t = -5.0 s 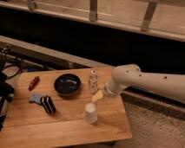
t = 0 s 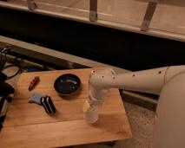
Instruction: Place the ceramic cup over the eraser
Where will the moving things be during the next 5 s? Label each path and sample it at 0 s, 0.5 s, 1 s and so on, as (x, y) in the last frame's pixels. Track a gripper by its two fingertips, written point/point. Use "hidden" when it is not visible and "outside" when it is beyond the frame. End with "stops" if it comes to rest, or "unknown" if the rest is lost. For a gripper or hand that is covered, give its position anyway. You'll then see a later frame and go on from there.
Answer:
white ceramic cup: (91, 113) (90, 112) (89, 110) (87, 108) (86, 106) (85, 104) (83, 102) (82, 100) (80, 98) (79, 96) (78, 94)
robot's right gripper: (85, 112)/(97, 107) (90, 111)/(93, 109) (91, 110)/(92, 109) (91, 110)/(92, 109) (91, 110)/(92, 109) (91, 109)/(92, 108) (90, 108)/(91, 107) (89, 105)/(90, 105) (86, 101)/(87, 101) (78, 94)/(79, 94) (78, 91)/(79, 91)

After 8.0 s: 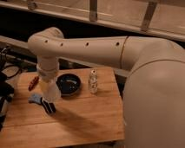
white ceramic cup: (51, 91) (47, 93) (43, 94) (43, 96) (42, 98) (42, 99) (42, 100) (42, 101) (42, 103) (42, 104) (41, 105)
robot's right gripper: (48, 88)/(48, 87) (45, 87)/(46, 86) (40, 91)/(42, 89) (40, 92)/(40, 91) (39, 94)/(40, 93) (39, 95)/(39, 94) (38, 96)/(39, 95) (38, 98)/(39, 96) (37, 99)/(38, 98) (35, 103)/(39, 97) (32, 107)/(40, 94)

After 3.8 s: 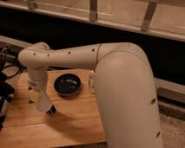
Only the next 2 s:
white ceramic cup: (42, 102) (42, 103) (42, 104) (43, 107) (45, 110)
robot's right gripper: (38, 98)/(38, 97) (37, 100)/(38, 98) (33, 106)/(40, 95) (30, 110)/(41, 92) (29, 111)/(40, 92)

